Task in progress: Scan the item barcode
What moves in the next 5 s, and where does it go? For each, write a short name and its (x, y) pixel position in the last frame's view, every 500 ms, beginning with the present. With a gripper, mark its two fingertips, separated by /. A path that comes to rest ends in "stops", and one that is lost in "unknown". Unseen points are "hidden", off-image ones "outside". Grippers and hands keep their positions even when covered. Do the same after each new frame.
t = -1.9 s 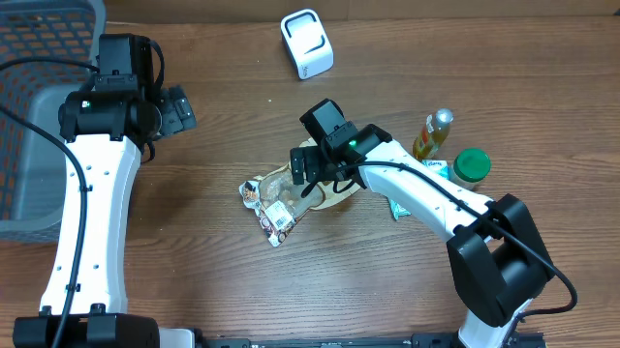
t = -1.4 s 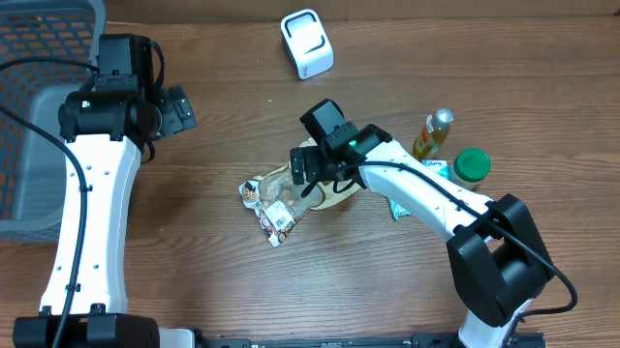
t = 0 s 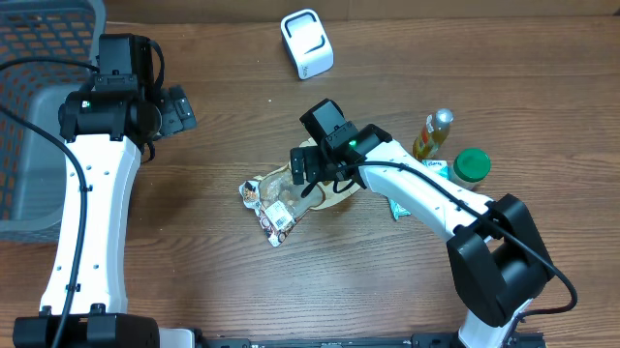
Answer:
robot's left gripper: (127, 133)/(179, 114) (127, 133)/(179, 114) (128, 133)/(180, 114) (179, 162)/(226, 140) (203, 173)/(250, 157) (238, 190)/(238, 190) (247, 198)/(247, 198) (253, 204)/(253, 204) stops
robot's right gripper: (298, 170)/(341, 165) (298, 170)/(341, 165) (298, 170)/(341, 165) (298, 170)/(341, 165) (296, 168)/(339, 163) (295, 169)/(337, 162) (290, 174)/(331, 163) (293, 177)/(329, 169) (292, 176)/(323, 168) (290, 185)/(316, 179) (278, 194)/(302, 189)

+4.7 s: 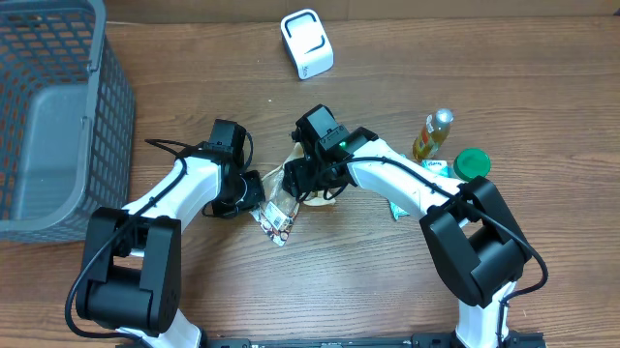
tan snack pouch with clear window: (289, 193) (285, 197) (281, 201) (278, 204) (273, 207) (271, 208) (271, 208) (271, 208) (270, 208) (269, 202) (270, 165)
robot's left gripper: (255, 206)/(255, 206) (255, 206)/(255, 206) (255, 206)/(255, 206) (254, 206)/(254, 206) (236, 176)/(237, 176) (164, 146)/(196, 138) (151, 148)/(198, 136) stops
robot's right gripper: (286, 188)/(311, 182) (274, 195)/(296, 192) (277, 201)/(287, 201) (279, 205)/(279, 205) (277, 208)/(277, 208) (276, 207)/(276, 207) (276, 207)/(276, 207) (276, 207)/(276, 207) (275, 207)/(277, 207) (273, 207)/(273, 207) (279, 171)/(279, 171)

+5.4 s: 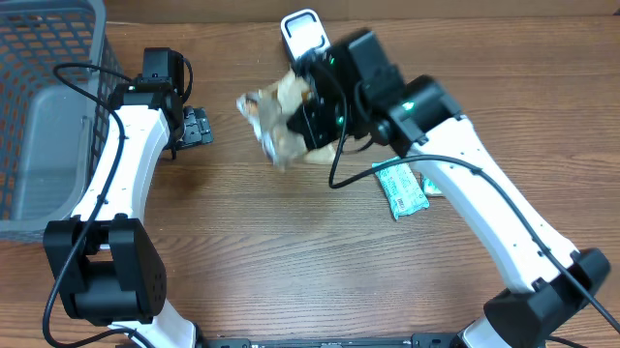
tan snack pouch with clear window: (284, 119) (285, 91) (286, 63) (290, 41) (298, 29) (305, 19) (303, 18) (305, 21) hidden hidden (314, 170)
robot's right gripper: (294, 122)/(294, 122) (297, 91)/(297, 91) (285, 80)/(285, 80) (285, 49)/(285, 49) (291, 22)/(291, 22) (306, 15)/(306, 15) (306, 20)/(306, 20) (306, 29)/(306, 29) (307, 24)/(307, 24) (314, 65)/(314, 65) (316, 163)/(316, 163)

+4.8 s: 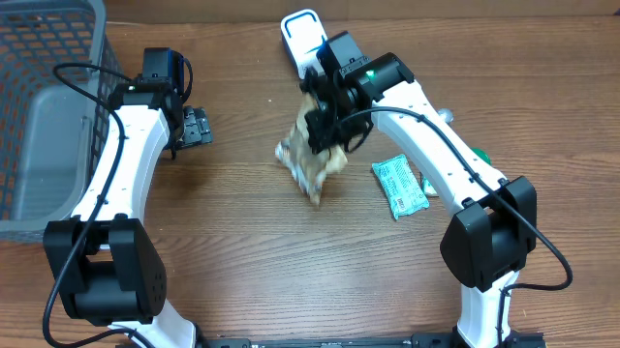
tan snack pouch with clear window: (311, 152) (316, 178) (314, 185) (309, 192) (305, 200) stops
robot's right gripper: (315, 147)/(315, 147) (318, 176)/(319, 175) (318, 174)/(333, 168) (312, 165)/(344, 150) (314, 154)/(356, 140) (316, 132)/(360, 125) (314, 127)/(358, 121) stops

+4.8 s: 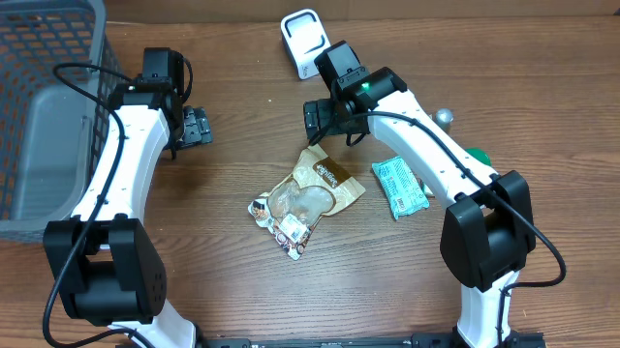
robot's left gripper: (150, 148)/(197, 136) (162, 160)/(208, 147) (190, 181)/(230, 168) (195, 192)/(235, 182) (197, 210)/(237, 202) (195, 222)/(237, 219) (195, 230)/(237, 227) (190, 222)/(235, 224) (185, 209)/(232, 214) (178, 202)/(228, 208) (174, 201)/(225, 206)

